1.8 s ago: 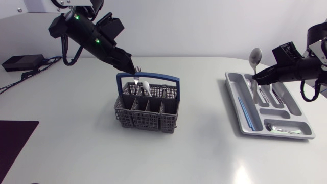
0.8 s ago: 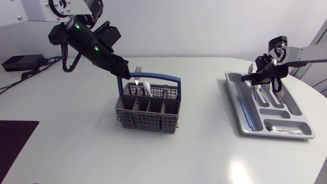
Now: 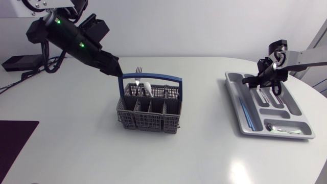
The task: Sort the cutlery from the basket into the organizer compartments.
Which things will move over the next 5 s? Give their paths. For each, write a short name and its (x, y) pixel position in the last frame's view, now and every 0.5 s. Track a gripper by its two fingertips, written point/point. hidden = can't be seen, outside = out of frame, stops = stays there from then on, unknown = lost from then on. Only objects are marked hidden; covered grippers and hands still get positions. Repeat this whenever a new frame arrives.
gray cutlery basket with blue handle: (149, 106) (149, 106) (149, 106) (149, 106) (148, 108) (148, 109) (149, 109) (154, 109) (158, 109) stops
small metal spoon: (166, 98) (166, 98) (166, 98) (166, 98) (166, 105) (165, 107) (165, 110) (166, 116) (168, 122) stops
white plastic spoon: (150, 93) (150, 93) (150, 93) (150, 93) (152, 94) (153, 96) (156, 97) (162, 98) (168, 99) stops
metal fork: (137, 85) (137, 85) (137, 85) (137, 85) (144, 83) (145, 83) (149, 84) (158, 84) (167, 85) stops
robot's left gripper: (110, 74)/(122, 80) (101, 94)/(113, 100) (107, 115)/(109, 116) (117, 126)/(117, 127) (119, 116)/(119, 116) (109, 110)/(109, 110) (118, 111)/(118, 111) (125, 105)/(125, 105) (130, 101)/(130, 101) (123, 103)/(123, 103) (127, 108)/(127, 108)
robot's right gripper: (249, 88)/(259, 88) (225, 81)/(237, 77) (198, 82)/(200, 82) (178, 86)/(178, 86) (173, 98)/(173, 98) (188, 93)/(188, 93) (183, 103)/(183, 103) (181, 109)/(181, 109) (188, 113)/(189, 112) (182, 115)/(186, 108) (174, 118)/(176, 111)

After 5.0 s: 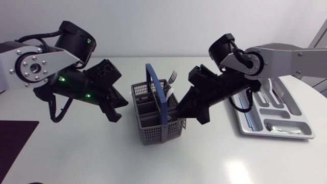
small metal spoon: (168, 122) (168, 122) (168, 122) hidden hidden hidden (218, 79) (266, 101) (293, 119) (290, 129) (289, 131)
robot's left gripper: (127, 108)/(127, 108) (129, 110)/(129, 110) (130, 110)/(130, 110) (130, 111)/(130, 111) (130, 113)/(130, 113) (130, 114)/(130, 114) (131, 114)/(131, 114) (130, 114)/(130, 114) (130, 113)/(130, 113) (129, 113)/(129, 113) (122, 110)/(122, 110)
robot's right gripper: (174, 118)/(176, 111) (172, 123)/(172, 115) (169, 126)/(169, 118) (167, 124)/(167, 123) (168, 118)/(168, 118) (175, 98)/(175, 98) (221, 76)/(221, 76) (271, 97)/(271, 97) (291, 119)/(291, 119) (287, 127)/(290, 126) (264, 116)/(273, 110)

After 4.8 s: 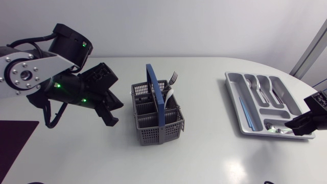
robot's left gripper: (122, 110)/(122, 110) (123, 110)/(123, 110) (123, 111)/(123, 111) (126, 112)/(126, 112) (132, 117)/(132, 117) (131, 116)/(131, 116) (131, 117)/(131, 117) (131, 119)/(131, 119) (131, 119)/(131, 119) stops
robot's right gripper: (284, 127)/(292, 123) (227, 102)/(237, 97) (190, 91)/(199, 89) (172, 87)/(179, 88) (167, 89)/(172, 91) (165, 93)/(169, 94) (167, 93)/(170, 93) (168, 92)/(171, 92) (168, 89)/(172, 89) (169, 87)/(171, 87) (171, 84)/(173, 84)

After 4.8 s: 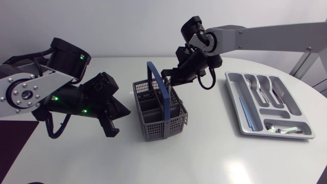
white plastic spoon: (170, 96) (170, 96) (170, 95) (170, 94) (170, 94) (168, 95) (164, 94) (166, 87) (167, 80) (198, 77) (250, 83)
robot's right gripper: (171, 86)/(173, 86) (170, 85)/(174, 84) (168, 85)/(172, 85) (171, 84)/(175, 84) (171, 85)/(175, 85) (167, 86)/(171, 86) (165, 87)/(166, 87) (164, 86)/(164, 86) (163, 72)/(163, 72) (193, 48)/(193, 48) (251, 75)/(251, 75)

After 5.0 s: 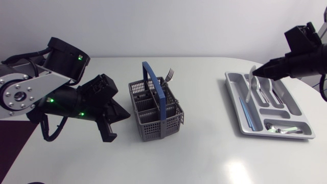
white plastic spoon: (250, 83) (288, 109) (296, 122) (293, 126) (291, 131) stops
metal fork: (164, 84) (164, 84) (164, 84) (164, 84) (164, 84) (164, 84) (165, 85) (175, 93) (179, 96) stops
robot's left gripper: (129, 120)/(129, 120) (132, 120)/(132, 120) (133, 120)/(133, 120) (133, 120)/(133, 120) (126, 113)/(126, 113) (120, 98)/(120, 98) (129, 96)/(129, 96) (141, 92)/(141, 92) (139, 93)/(139, 93) (126, 104)/(126, 104) (126, 117)/(127, 118)
robot's right gripper: (251, 75)/(251, 75) (290, 105)/(290, 105) (293, 120)/(293, 120) (287, 132)/(289, 130) (256, 119)/(265, 110) (201, 107)/(205, 104) (179, 112)/(179, 112) (173, 124)/(174, 124) (183, 113)/(187, 110) (194, 102)/(201, 98) (181, 96)/(189, 92)

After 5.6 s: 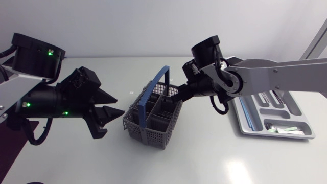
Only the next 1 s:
gray cutlery basket with blue handle: (154, 111) (155, 112) (161, 117)
robot's left gripper: (117, 105)/(124, 118) (115, 101)/(125, 118) (119, 98)/(131, 118)
robot's right gripper: (181, 93)/(188, 89) (184, 91)/(185, 90) (189, 86)/(189, 86)

